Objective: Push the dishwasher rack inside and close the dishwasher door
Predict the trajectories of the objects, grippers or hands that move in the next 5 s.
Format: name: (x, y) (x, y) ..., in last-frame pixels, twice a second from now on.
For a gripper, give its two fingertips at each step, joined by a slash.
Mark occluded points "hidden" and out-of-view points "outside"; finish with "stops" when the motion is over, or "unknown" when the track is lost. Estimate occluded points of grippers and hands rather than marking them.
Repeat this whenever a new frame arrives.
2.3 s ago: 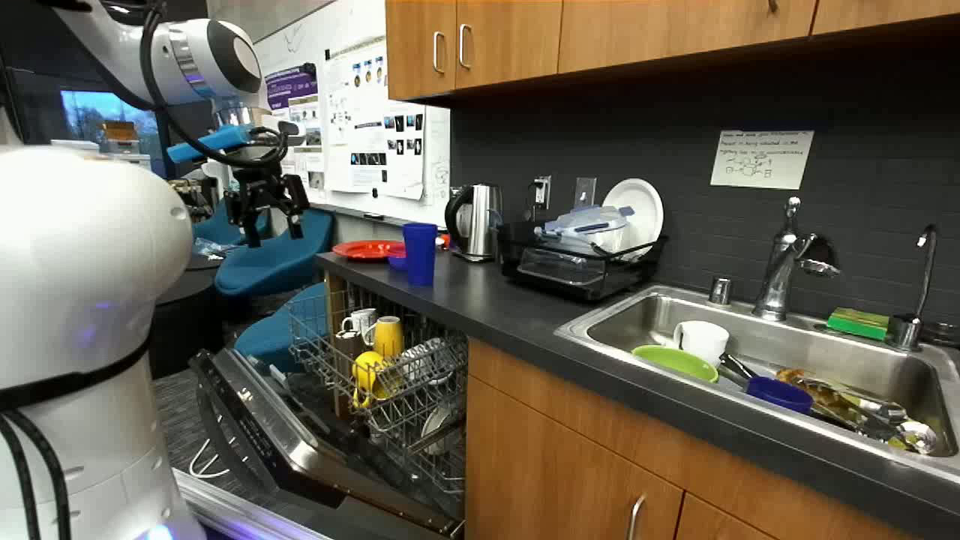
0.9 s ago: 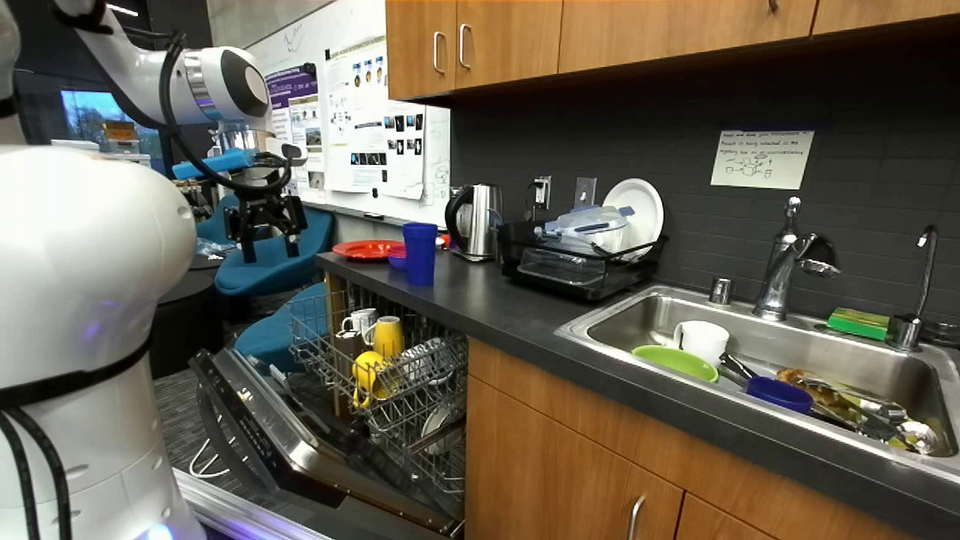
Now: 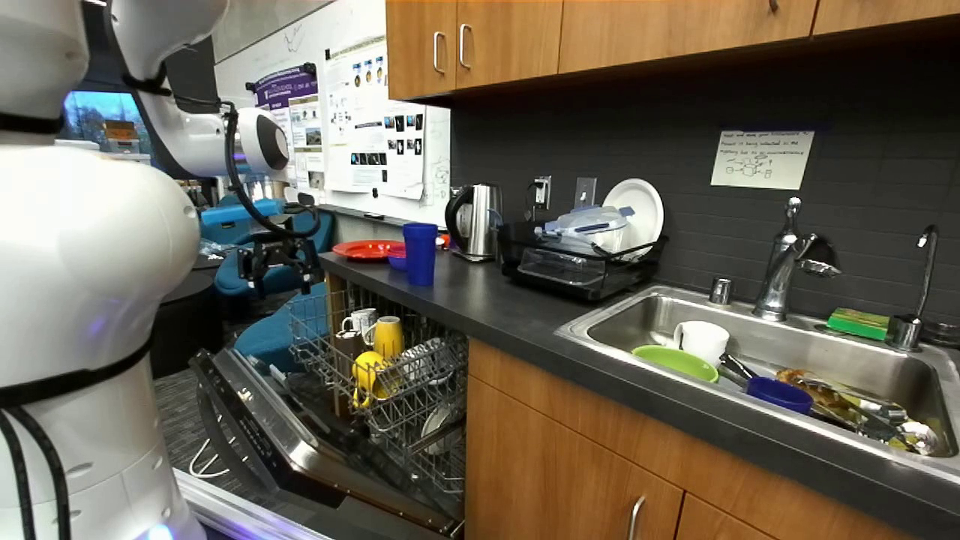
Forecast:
gripper: (306, 296)/(265, 301) (310, 307)/(264, 310) (318, 313)/(273, 316) (332, 316)/(289, 321) (328, 337)/(285, 342) (327, 348)/(284, 353) (325, 356)/(282, 360) (326, 357)/(284, 359) (328, 357)/(287, 359) (338, 355)/(298, 354) (345, 351)/(306, 348)

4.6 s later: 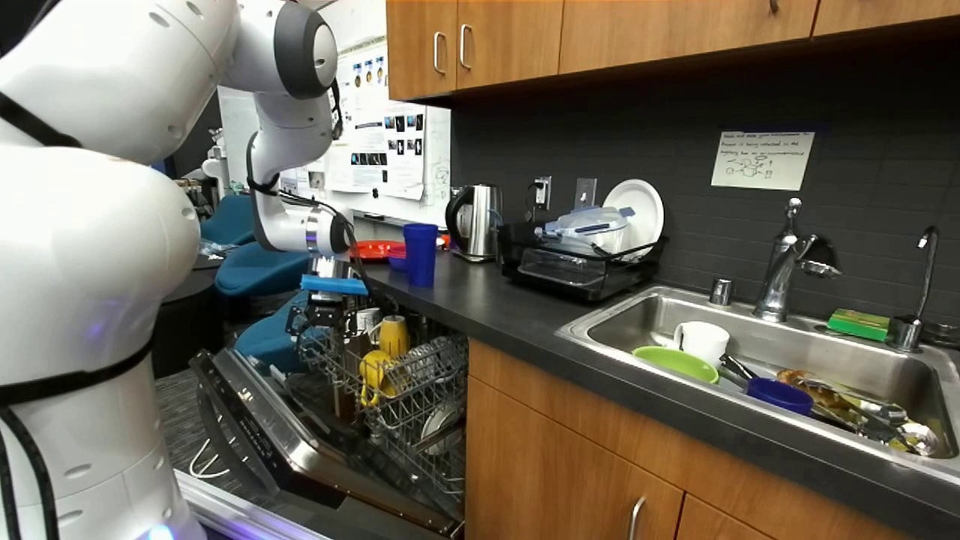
wire dishwasher rack with mugs: (387, 368) (393, 365) (398, 362) (403, 360) (403, 360) (403, 360) (403, 360) (403, 360) (405, 359) stops
gripper: (339, 355)/(299, 354) (349, 348)/(311, 345) (375, 329)/(340, 325) (376, 329)/(340, 326) (362, 338)/(326, 334) (347, 350)/(309, 347) (345, 358)/(307, 357) (351, 360)/(314, 362) (357, 365)/(320, 369) (365, 361)/(329, 365) (371, 357)/(336, 361)

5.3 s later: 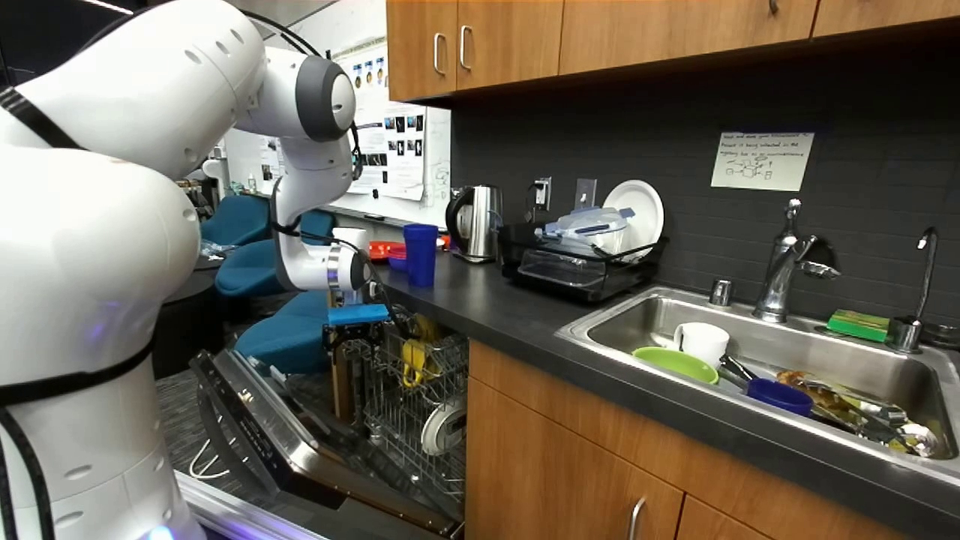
gripper: (371, 358)/(337, 363) (384, 362)/(352, 374) (391, 363)/(360, 378) (393, 359)/(363, 374) (394, 357)/(364, 372) (394, 357)/(364, 372) (392, 357)/(361, 370) (389, 362)/(356, 373) (371, 370)/(334, 379) (343, 357)/(304, 365) (308, 359)/(264, 364)

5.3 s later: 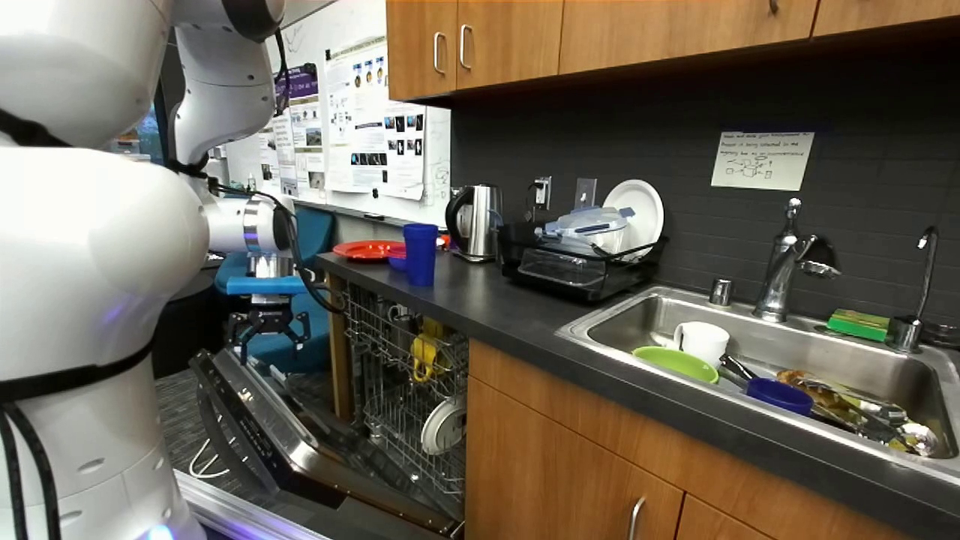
gripper: (294, 362)/(247, 365) (274, 365)/(224, 367) (258, 367)/(207, 368) (247, 368)/(196, 371) (243, 368)/(193, 374) (239, 382)/(187, 393) (234, 391)/(183, 406) (248, 378)/(202, 397) (251, 381)/(206, 401) (246, 389)/(200, 412) (242, 391)/(198, 416)

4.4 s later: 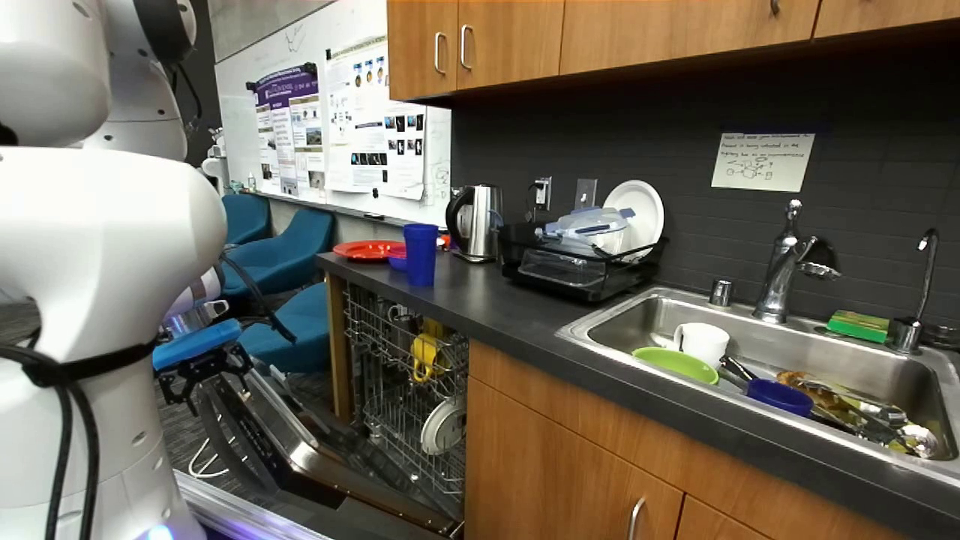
stainless steel dishwasher door: (318, 457) (318, 457) (318, 457) (318, 457) (318, 457) (319, 457) (319, 456) (326, 453) (330, 450) (336, 446) (344, 440)
gripper: (246, 389)/(200, 411) (242, 390)/(198, 415) (246, 387)/(203, 412) (250, 380)/(209, 407) (255, 385)/(214, 411) (254, 385)/(214, 410) (260, 378)/(221, 403) (265, 366)/(229, 391) (269, 361)/(233, 386) (275, 355)/(239, 379) (289, 341)/(255, 364)

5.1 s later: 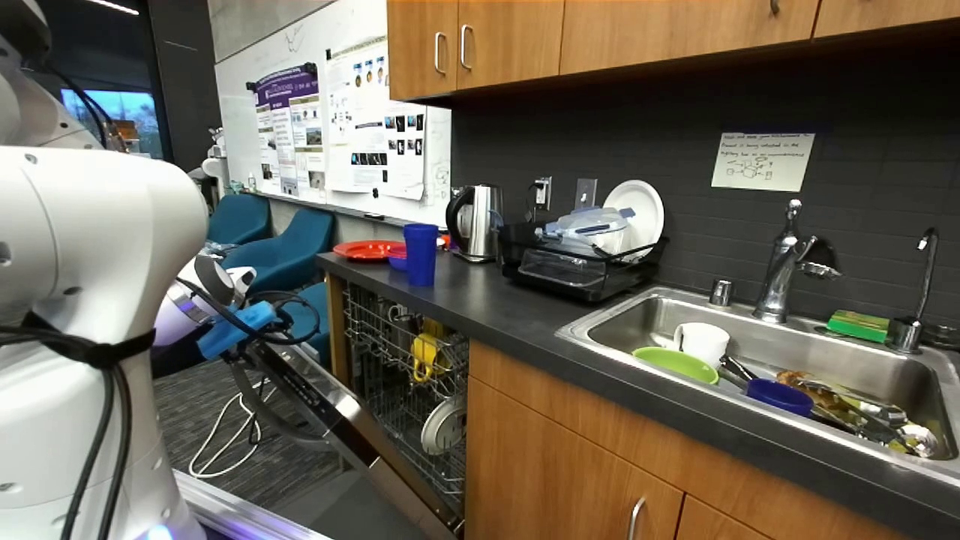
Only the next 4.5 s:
stainless steel dishwasher door: (345, 440) (359, 432) (374, 426) (383, 423) (385, 423) (393, 419) stops
gripper: (291, 340)/(257, 362) (310, 325)/(278, 345) (336, 318)/(306, 337) (362, 310)/(334, 328) (361, 309)/(333, 327) (352, 272)/(325, 290) (352, 272)/(326, 291) (350, 303)/(318, 324) (348, 317)/(308, 336) (358, 311)/(315, 326)

